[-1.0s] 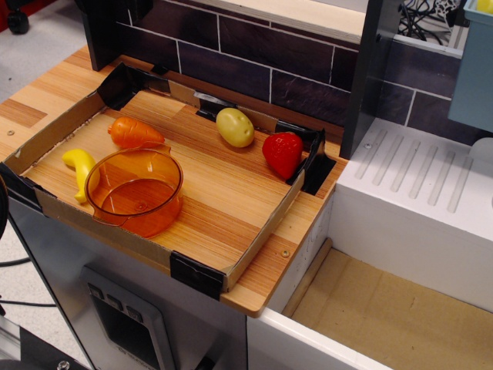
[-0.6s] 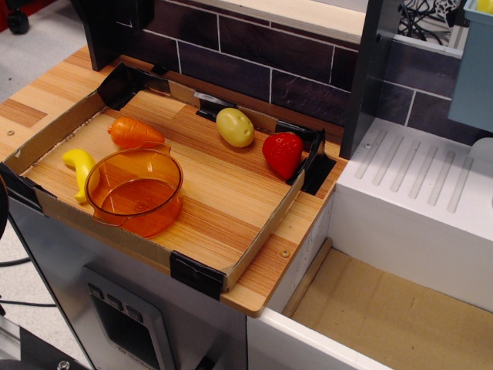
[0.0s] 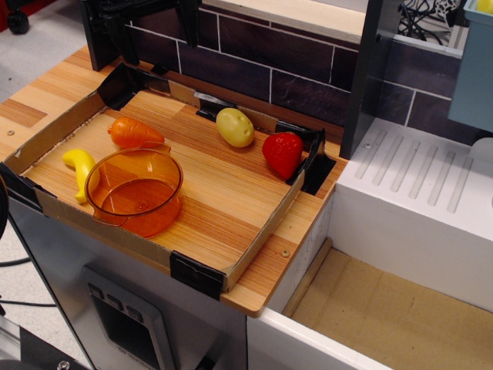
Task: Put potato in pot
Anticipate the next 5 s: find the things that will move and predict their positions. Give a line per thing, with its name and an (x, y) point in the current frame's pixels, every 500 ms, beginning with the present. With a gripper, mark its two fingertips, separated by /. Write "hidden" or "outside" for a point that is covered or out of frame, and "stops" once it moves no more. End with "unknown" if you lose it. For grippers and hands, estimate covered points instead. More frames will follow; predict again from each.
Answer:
yellow toy potato: (235, 127) (235, 127) (235, 127) (235, 127) (235, 127) (229, 131) (222, 136) (219, 110) (158, 94) (110, 141) (132, 177)
black robot gripper: (135, 64)/(193, 46) (161, 84)/(214, 61) (187, 103)/(235, 76) (197, 114)/(243, 86) (206, 131)/(250, 105) (209, 150)/(249, 126) (207, 158)/(241, 139) (204, 133)/(240, 113) (139, 119)/(186, 102) (88, 163)/(143, 148) (102, 177)/(167, 164)

